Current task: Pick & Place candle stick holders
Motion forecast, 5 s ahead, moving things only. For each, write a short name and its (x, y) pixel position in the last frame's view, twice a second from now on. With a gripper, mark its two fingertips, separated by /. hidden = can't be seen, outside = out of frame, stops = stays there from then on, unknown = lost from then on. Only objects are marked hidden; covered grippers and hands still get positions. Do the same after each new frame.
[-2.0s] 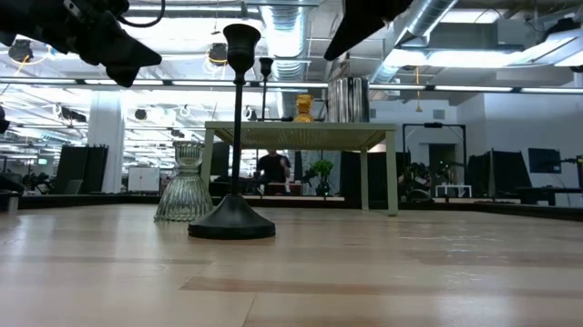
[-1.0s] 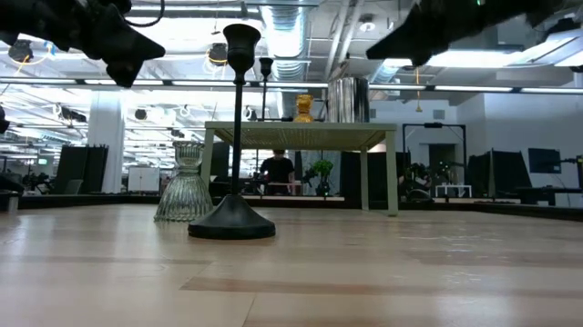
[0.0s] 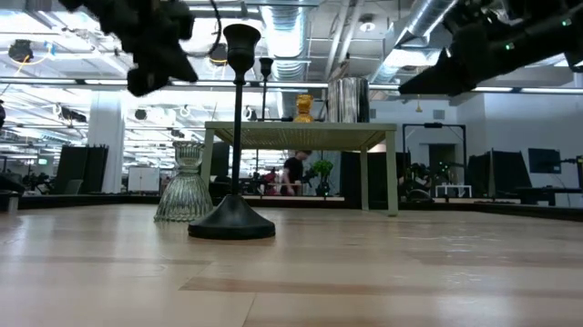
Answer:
clear ribbed glass candle holder: (185, 183) (185, 183) (185, 183) (185, 183) (185, 183) (183, 183) (186, 177) (215, 134) (266, 52) (281, 78) (291, 98)
robot's left gripper: (193, 81)/(193, 81) (182, 68)/(182, 67) (184, 73)/(184, 73) (186, 106)/(189, 99) (179, 141)/(188, 129) (173, 160)/(180, 152) (181, 157)/(182, 155) (201, 105)/(202, 103) (251, 33)/(252, 31) (271, 59)/(272, 58) (280, 77)/(281, 76)
robot's right gripper: (398, 90)/(398, 90) (422, 88)/(422, 88) (443, 68)/(443, 68) (440, 71)/(440, 71) stops

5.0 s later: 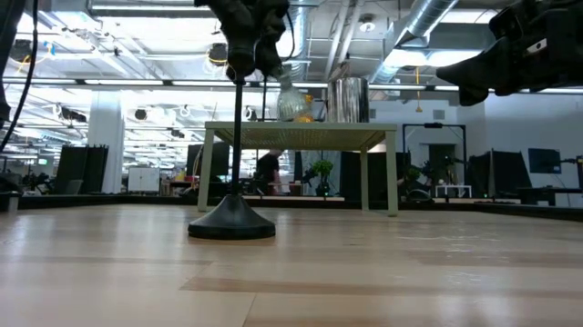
clear ribbed glass candle holder: (291, 98) (295, 86) (293, 95) (295, 100) (297, 100) (289, 102) stops
robot's left gripper: (280, 77)/(281, 76) (285, 66)/(286, 65) (280, 81)/(281, 80) (284, 85)/(284, 84) (285, 87)/(288, 83) (288, 87)/(292, 82) (294, 82)/(298, 77) (290, 58)/(293, 51) (277, 17)/(278, 14) (264, 89)/(264, 89) (268, 88)/(268, 88)

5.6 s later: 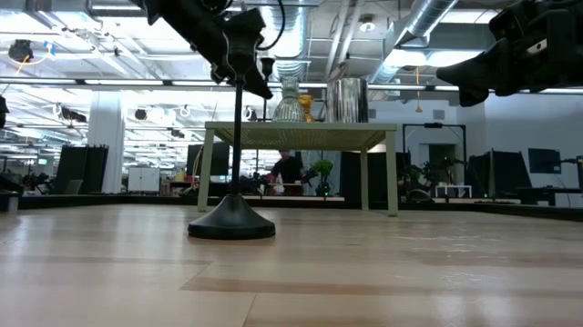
robot's left gripper: (269, 98)/(269, 98) (273, 104)/(273, 104) (279, 120)/(279, 120) (266, 59)/(266, 59) (239, 18)/(239, 18) outside (264, 1)/(264, 1) outside (263, 4)/(263, 4) outside outside

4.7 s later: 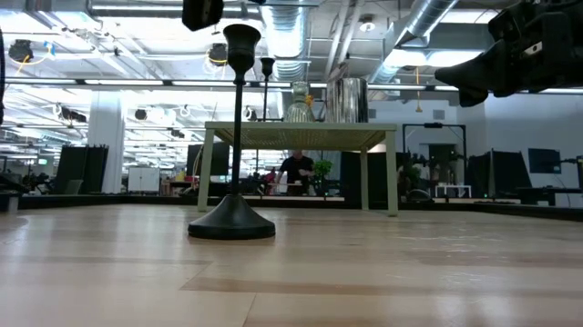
tall black candlestick holder: (235, 142) (235, 142) (235, 142) (235, 142) (235, 142) (235, 141) (236, 131) (243, 79) (246, 39) (241, 54) (249, 77)
robot's left gripper: outside (245, 3)/(245, 3) outside (216, 42)/(225, 18) (219, 59)/(230, 31) (223, 64)/(231, 45) (233, 54)/(234, 53) (242, 5)/(242, 5) outside (229, 3)/(230, 2) (241, 36)/(241, 35)

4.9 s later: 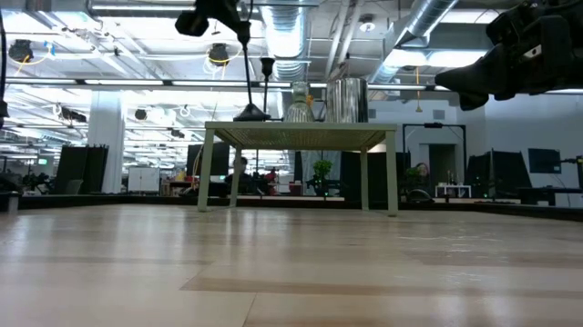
tall black candlestick holder: (248, 77) (254, 78) (260, 79) (264, 81) (269, 84) stops
robot's left gripper: (239, 33)/(239, 33) (248, 38)/(249, 37) (247, 39)/(247, 38) (247, 35)/(248, 34) (251, 24)/(251, 24) (246, 13)/(246, 13) (231, 33)/(231, 33) (212, 14)/(212, 14) outside (104, 5)/(104, 4) outside
robot's right gripper: (435, 79)/(435, 79) (435, 79)/(435, 79) (435, 80)/(435, 80) (435, 79)/(435, 79) (435, 80)/(435, 80) (435, 80)/(435, 80) (435, 80)/(435, 80) (435, 77)/(435, 77) (443, 46)/(443, 46) (461, 15)/(461, 15) (489, 14)/(489, 14)

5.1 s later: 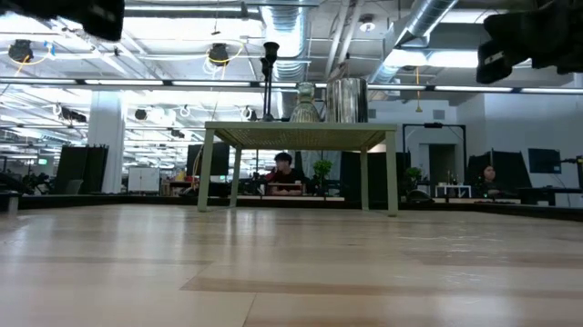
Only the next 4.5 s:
robot's left gripper: outside (128, 3)/(127, 3) (154, 27)/(154, 26) (146, 14)/(146, 13) (134, 10)/(134, 10) (134, 16)/(133, 16) (131, 42)/(130, 42) (136, 82)/(136, 82) (138, 87)/(137, 87) (145, 92)/(144, 91)
robot's right gripper: (486, 22)/(486, 22) (476, 28)/(476, 28) (476, 30)/(476, 30) (477, 20)/(477, 20) (480, 11)/(480, 11) (477, 16)/(477, 16) (462, 46)/(462, 46) (461, 57)/(461, 57) (460, 63)/(460, 63) (459, 76)/(459, 76)

